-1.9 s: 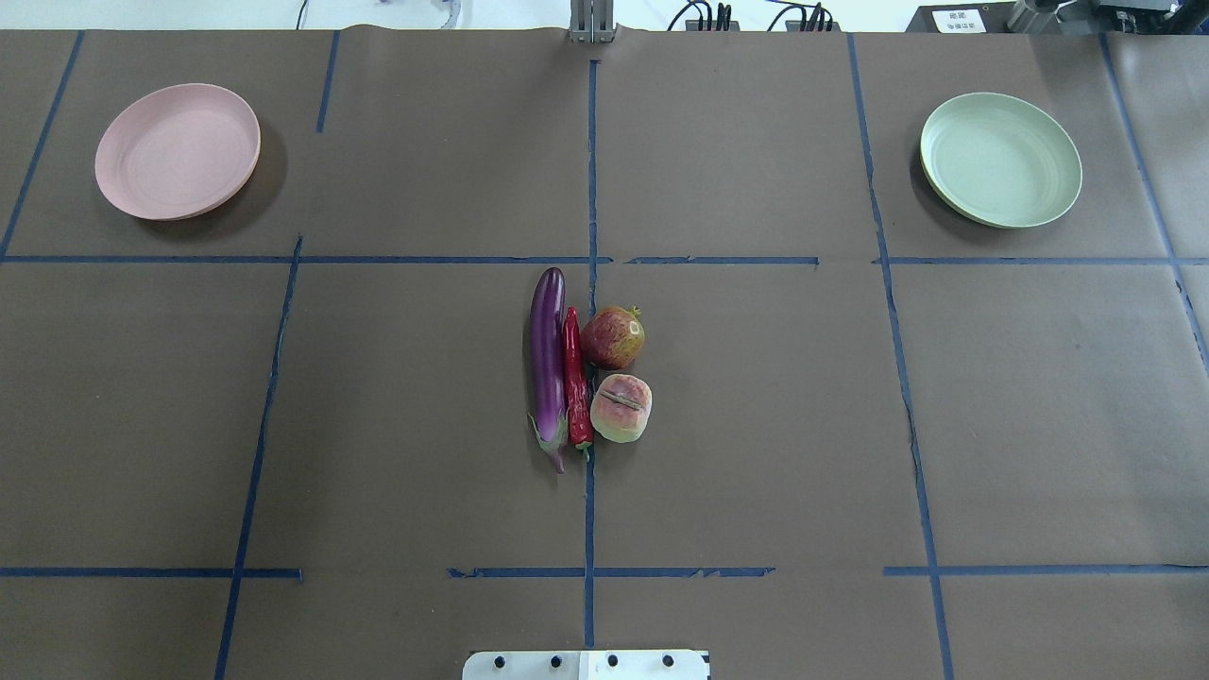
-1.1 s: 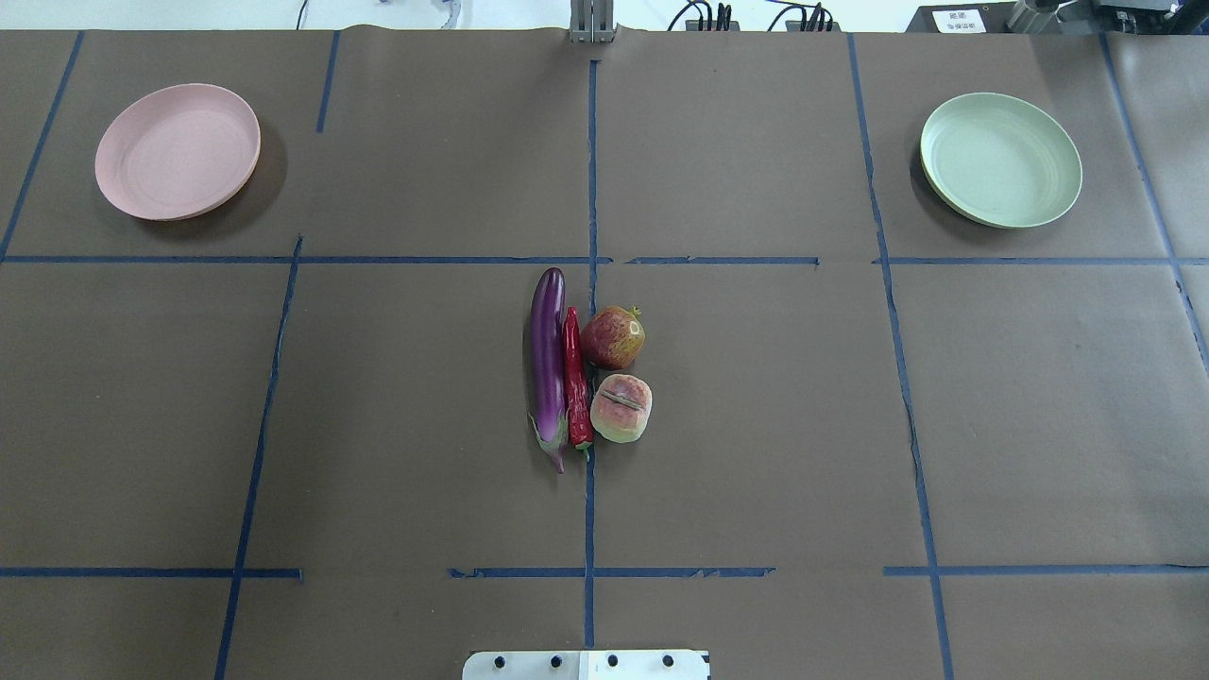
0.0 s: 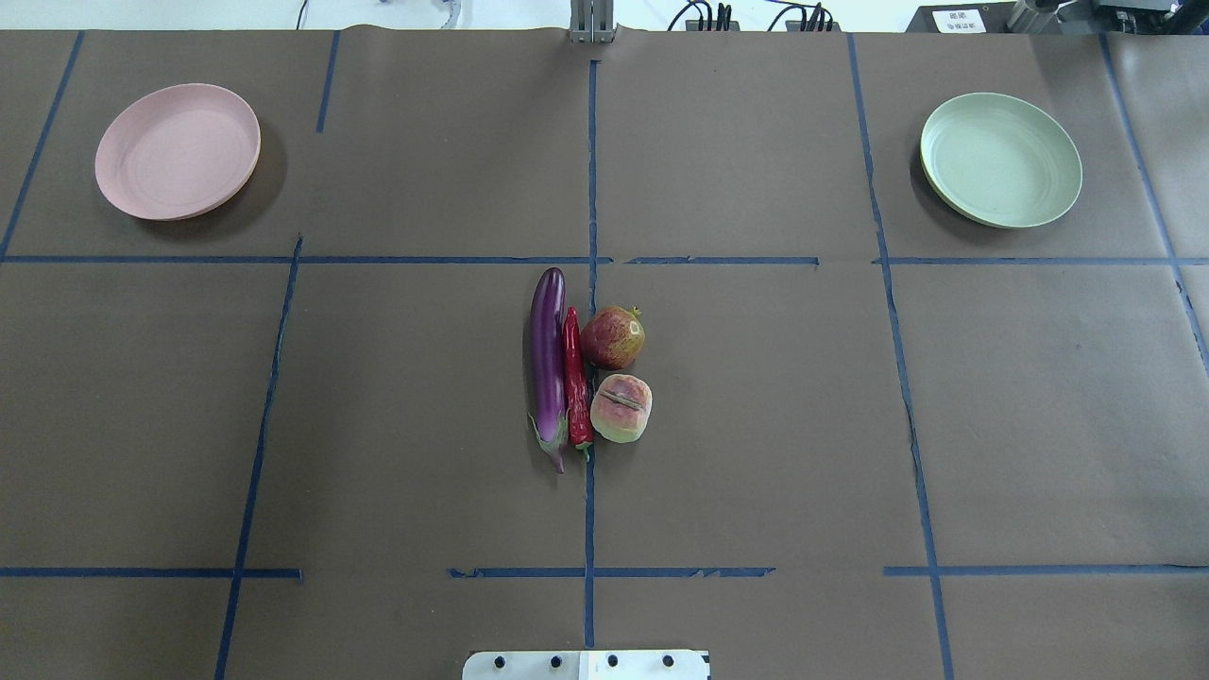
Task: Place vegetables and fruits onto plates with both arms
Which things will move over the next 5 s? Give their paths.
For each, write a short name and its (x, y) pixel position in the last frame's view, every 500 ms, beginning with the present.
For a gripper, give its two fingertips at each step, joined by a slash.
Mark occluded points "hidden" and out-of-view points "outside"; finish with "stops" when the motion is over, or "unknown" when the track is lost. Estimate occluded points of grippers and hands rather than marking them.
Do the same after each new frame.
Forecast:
red-green pomegranate: (612, 336) (612, 336) (612, 336) (612, 336) (612, 336) (613, 338) (624, 329) (659, 291) (703, 251) (873, 162) (985, 142)
robot's left gripper: outside outside outside outside outside outside outside outside outside outside (40, 289)/(103, 305)
robot's right gripper: outside (1103, 268)/(1163, 264) (828, 253)/(892, 266) (635, 280)/(701, 299) (582, 304)/(647, 325) (584, 325)/(647, 343) (590, 330)/(647, 345) (611, 296)/(667, 313) (725, 213)/(787, 220) (895, 137)/(958, 125) (1000, 126)/(1062, 107)

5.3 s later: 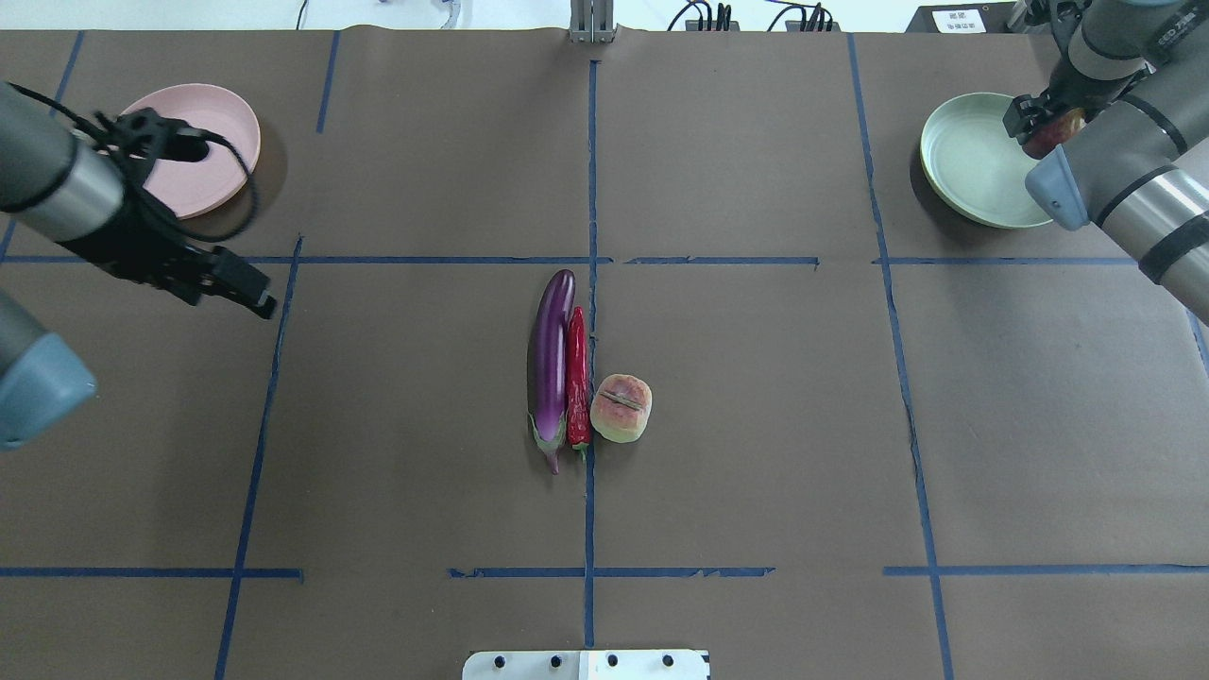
purple eggplant: (550, 366) (556, 368) (558, 368) (560, 368) (561, 368) (560, 367) (554, 351) (533, 301) (421, 189) (295, 125) (222, 117)
red-green pomegranate: (1048, 130) (1040, 144) (1035, 153) (1030, 161) (1026, 170) (1023, 171) (1011, 179) (995, 185) (995, 185) (995, 185) hidden
robot's left gripper: (194, 299)/(261, 312) (382, 375)/(453, 385) (449, 393)/(518, 405) (482, 407)/(544, 421) (500, 427)/(560, 442) (507, 433)/(557, 446) (519, 413)/(545, 420) (508, 360)/(527, 364) (396, 242)/(415, 243) (232, 152)/(251, 155) (124, 137)/(144, 139)
robot's right gripper: (1020, 139)/(1080, 119) (1013, 142)/(1075, 122) (987, 128)/(1052, 109) (985, 125)/(1049, 107) (986, 129)/(1050, 112) (989, 134)/(1053, 116) (990, 135)/(1054, 117) (990, 137)/(1054, 118) (974, 127)/(1040, 116) (908, 157)/(976, 163) (830, 197)/(899, 212)

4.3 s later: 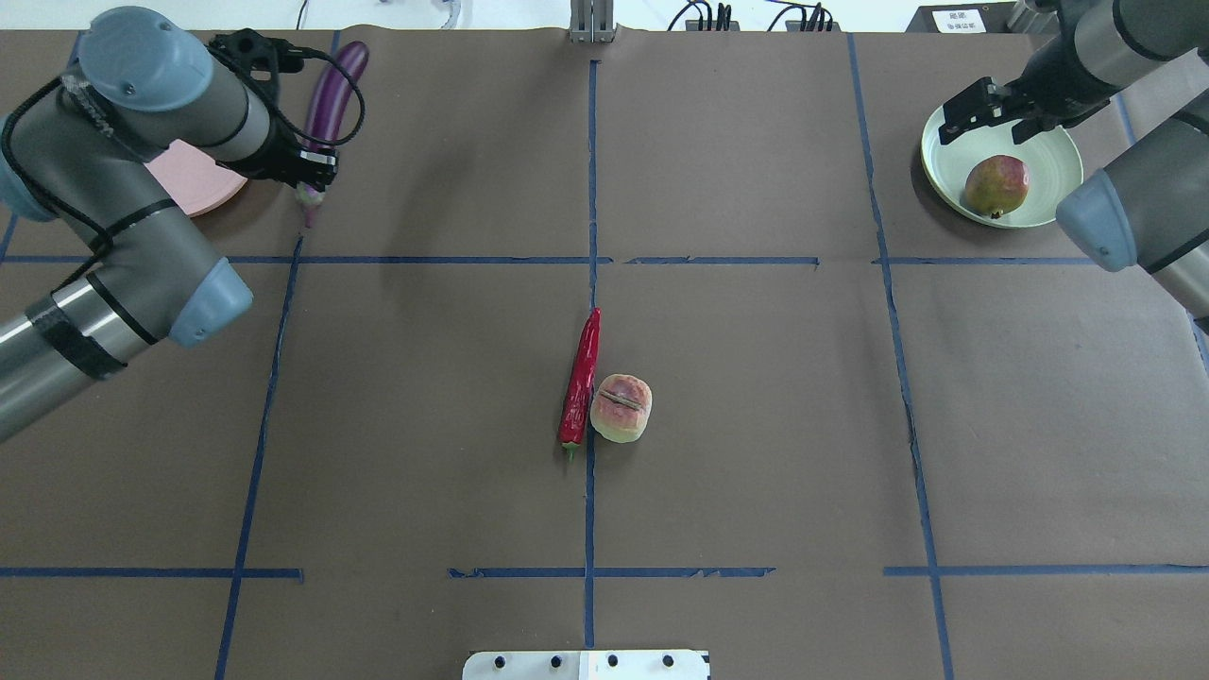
purple eggplant: (327, 128) (253, 120) (180, 112) (159, 112) (200, 121) (210, 123) stops
pale pink-green peach: (620, 408) (620, 408) (620, 408) (620, 408) (620, 408) (620, 408) (620, 408) (635, 383) (749, 269) (879, 140) (955, 94)
robot's left gripper: (301, 183)/(320, 185) (160, 135)/(179, 137) (101, 144)/(130, 148) (87, 140)/(160, 147) (93, 135)/(165, 138) (99, 132)/(171, 132) (109, 131)/(181, 128) (198, 169)/(266, 158) (327, 240)/(394, 225) (476, 355)/(545, 353) (548, 413)/(618, 419)
robot's right gripper: (942, 139)/(1009, 139) (868, 176)/(937, 188) (765, 234)/(835, 254) (642, 306)/(715, 332) (579, 352)/(650, 379) (583, 380)/(651, 404) (589, 393)/(654, 415) (609, 379)/(659, 395) (692, 248)/(744, 264) (854, 112)/(910, 116) (964, 68)/(1019, 64)

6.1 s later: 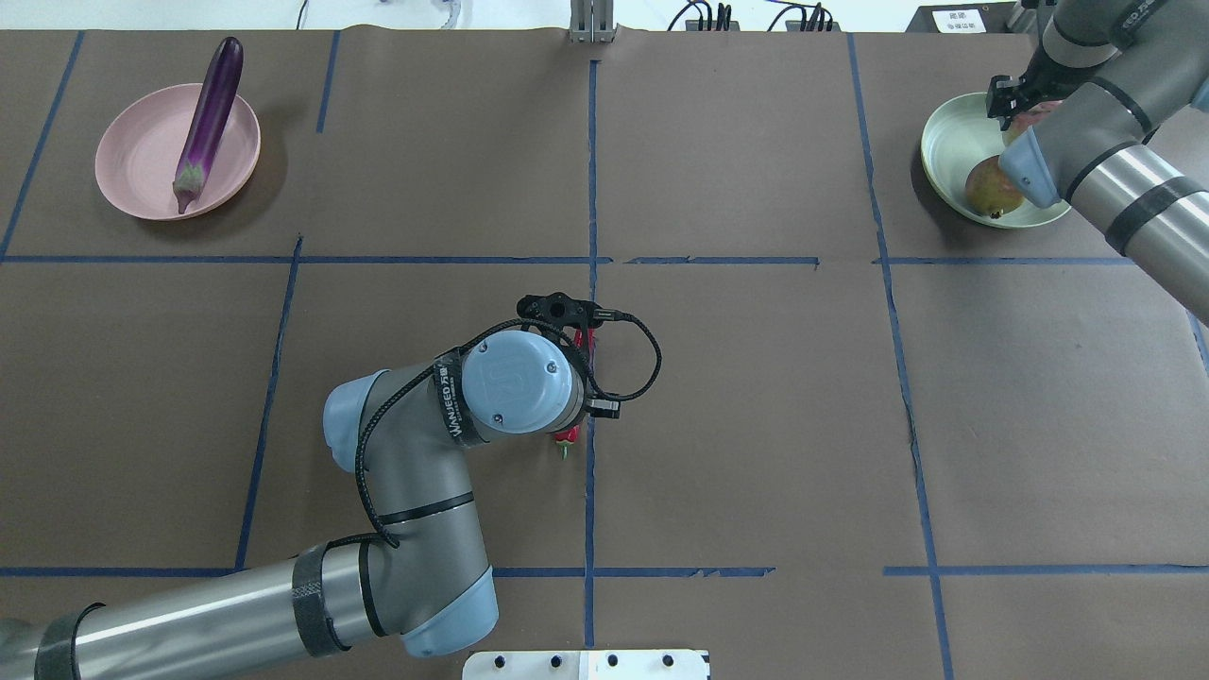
red chili pepper: (576, 382) (541, 316) (402, 174) (242, 128) (128, 101) (134, 125) (140, 149) stops
robot's left gripper: (559, 405)/(587, 408) (544, 349)/(562, 350) (391, 204)/(410, 203) (150, 115)/(169, 116) (113, 129)/(133, 131) (72, 118)/(142, 127) outside/(3, 111) outside outside outside outside
robot's right gripper: (1006, 127)/(1062, 121) (1029, 72)/(1102, 69) (1103, 59)/(1171, 71) (1130, 85)/(1197, 98) (1140, 102)/(1207, 115) (1162, 121)/outside outside outside outside outside outside

